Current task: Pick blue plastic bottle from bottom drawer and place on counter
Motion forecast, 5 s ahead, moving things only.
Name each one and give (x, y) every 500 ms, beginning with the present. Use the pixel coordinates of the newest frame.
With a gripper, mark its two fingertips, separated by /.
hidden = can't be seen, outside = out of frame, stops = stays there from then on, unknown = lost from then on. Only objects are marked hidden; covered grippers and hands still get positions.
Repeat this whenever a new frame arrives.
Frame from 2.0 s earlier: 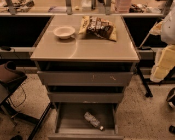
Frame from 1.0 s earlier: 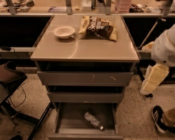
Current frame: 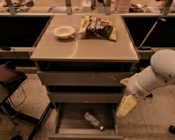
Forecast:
robot gripper with yellow fingers: (119, 115)/(121, 81) (117, 112)/(120, 79) (109, 114)/(114, 84) (98, 119)/(106, 94) (88, 125)/(98, 103) (86, 121)/(97, 104) (85, 119)/(97, 103) (81, 121)/(94, 107) (80, 118)/(95, 108) (79, 120)/(94, 110) (81, 121)/(96, 111)

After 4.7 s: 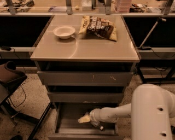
clear plastic bottle with blue label: (93, 121) (93, 121) (93, 121) (93, 121) (93, 121) (93, 121) (95, 119) (97, 117) (100, 115) (103, 112) (104, 112)
robot gripper with yellow fingers: (79, 121)/(94, 110) (81, 121)/(97, 111) (84, 121)/(100, 111) (85, 121)/(102, 112) (88, 126)/(103, 117) (89, 125)/(101, 118) (91, 123)/(100, 118) (93, 121)/(101, 117) (97, 119)/(104, 113) (101, 116)/(107, 109) (101, 117)/(108, 109)

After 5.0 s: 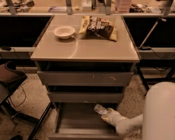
clear plastic bottle with blue label: (104, 112) (99, 107) (87, 110) (90, 117) (93, 113) (97, 101) (104, 83) (113, 69) (126, 61) (139, 53) (133, 42)
robot gripper with yellow fingers: (101, 117)/(108, 109) (97, 113)/(103, 103) (86, 116)/(91, 104) (90, 124)/(92, 110) (93, 121)/(95, 106) (96, 109)/(100, 95) (101, 90)/(107, 77) (109, 76)/(118, 62) (121, 70)/(132, 52) (132, 64)/(145, 42) (127, 53)/(139, 31)

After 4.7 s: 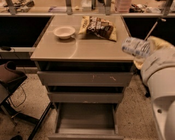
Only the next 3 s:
clear plastic bottle with blue label: (143, 50) (128, 39) (113, 27) (102, 26) (100, 41) (100, 40) (101, 38)
robot gripper with yellow fingers: (136, 62)/(150, 39) (123, 49)/(134, 27) (109, 35)/(119, 16) (100, 32)/(107, 15) (99, 46)/(106, 34) (98, 45)/(105, 33) (99, 44)/(107, 31)

